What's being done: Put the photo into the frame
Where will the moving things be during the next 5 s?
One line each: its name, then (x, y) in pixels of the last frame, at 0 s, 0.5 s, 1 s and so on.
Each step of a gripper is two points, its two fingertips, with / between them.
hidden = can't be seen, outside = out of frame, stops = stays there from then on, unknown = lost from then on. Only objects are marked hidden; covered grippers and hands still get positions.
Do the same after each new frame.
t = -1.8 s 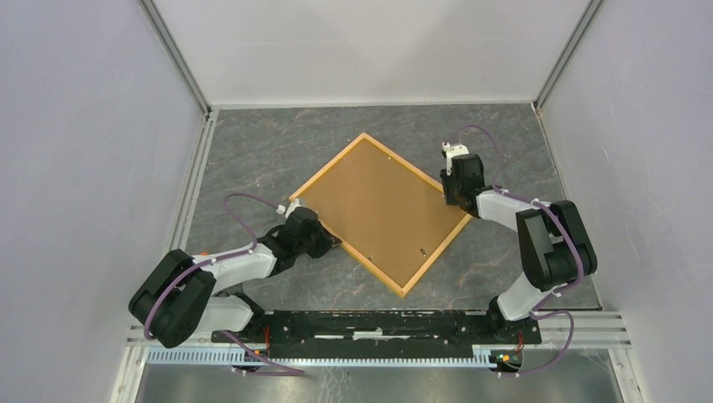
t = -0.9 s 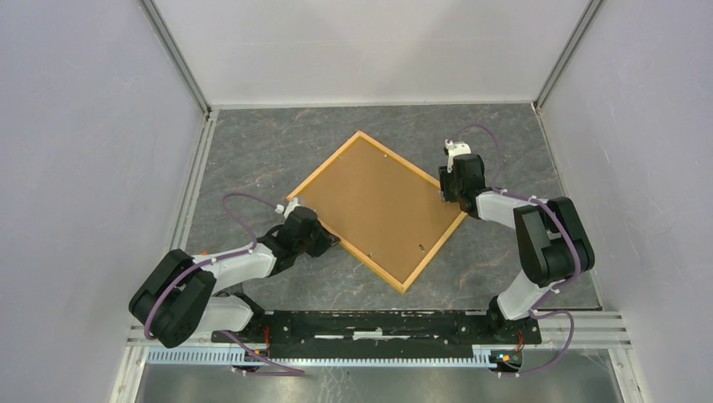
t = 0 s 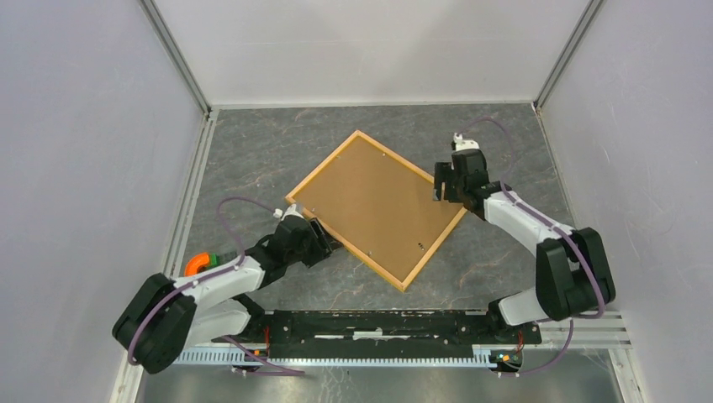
robot's left gripper: (329, 252)/(342, 244) (319, 238)/(340, 230) (302, 224)/(327, 214) (290, 240)/(313, 231) (300, 240)/(307, 236) (300, 239)/(306, 236) (300, 239)/(306, 236) (301, 239)/(306, 236) (304, 235)/(326, 226) (382, 259)/(402, 287) (402, 267)/(406, 299)
robot's right gripper: (437, 191)/(462, 192) (442, 224)/(452, 227) (459, 206)/(459, 206) (445, 207)/(466, 204) (440, 224)/(458, 220) (443, 224)/(458, 220) (450, 222)/(457, 220) (453, 222)/(457, 221) (451, 220)/(454, 220) (447, 225)/(447, 225) (445, 226)/(445, 226)

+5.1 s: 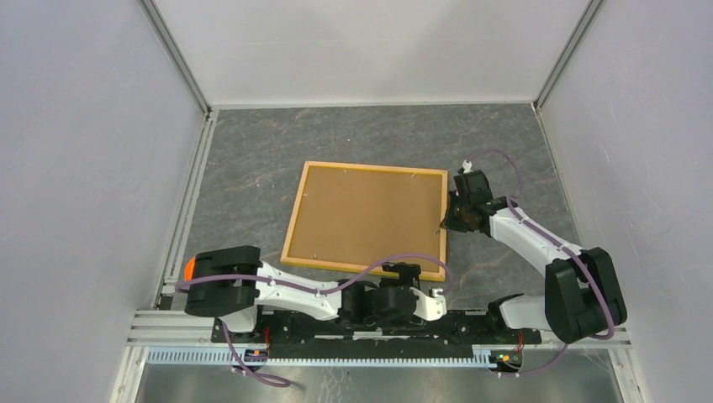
yellow wooden picture frame: (370, 219) (364, 215) (362, 214) (362, 214) (362, 215) (370, 214) (368, 207) (355, 200) (353, 170) stops
robot's left gripper: (405, 264)/(409, 296) (418, 258)/(417, 274) (408, 243)/(417, 275) (391, 249)/(404, 283) (400, 260)/(410, 294) (406, 259)/(408, 289) (403, 248)/(404, 257) (392, 228)/(395, 235) (374, 180)/(381, 187) (369, 165)/(376, 171) (353, 158)/(360, 163)
robot's right gripper: (445, 225)/(445, 225) (443, 214)/(443, 214) (433, 205)/(450, 207) (427, 230)/(440, 230) (435, 234)/(435, 234) (443, 234)/(443, 234) (442, 229)/(443, 229) (483, 167)/(521, 169) (512, 170)/(554, 176) (502, 177)/(543, 181) (445, 187)/(478, 182)

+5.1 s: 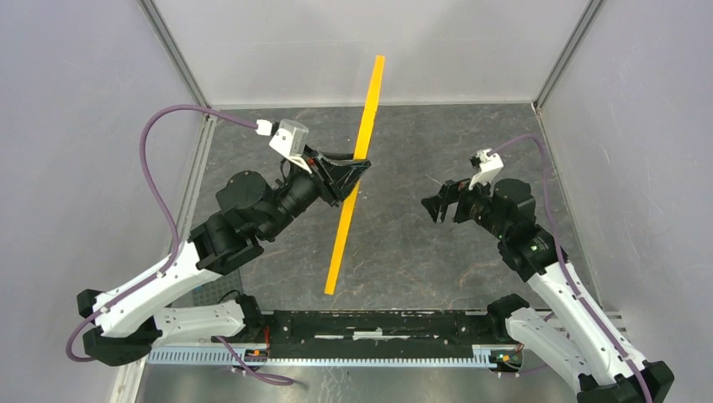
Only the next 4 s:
yellow wooden picture frame: (355, 173) (391, 189) (356, 171) (323, 172) (325, 193) (345, 218) (345, 228) stops
robot's left gripper: (362, 156)/(369, 160) (388, 146)/(394, 150) (327, 102)/(332, 99) (273, 108)/(276, 102) (265, 141)/(267, 136) (268, 197)/(271, 192) (259, 212)/(266, 201) (250, 173)/(270, 154) (271, 130)/(291, 143)
robot's right gripper: (423, 199)/(450, 190) (420, 201)/(445, 191) (426, 197)/(453, 187) (428, 196)/(455, 186) (427, 197)/(454, 188) (428, 198)/(455, 188) (431, 203)/(459, 192) (456, 187)/(491, 176) (510, 180)/(555, 171)

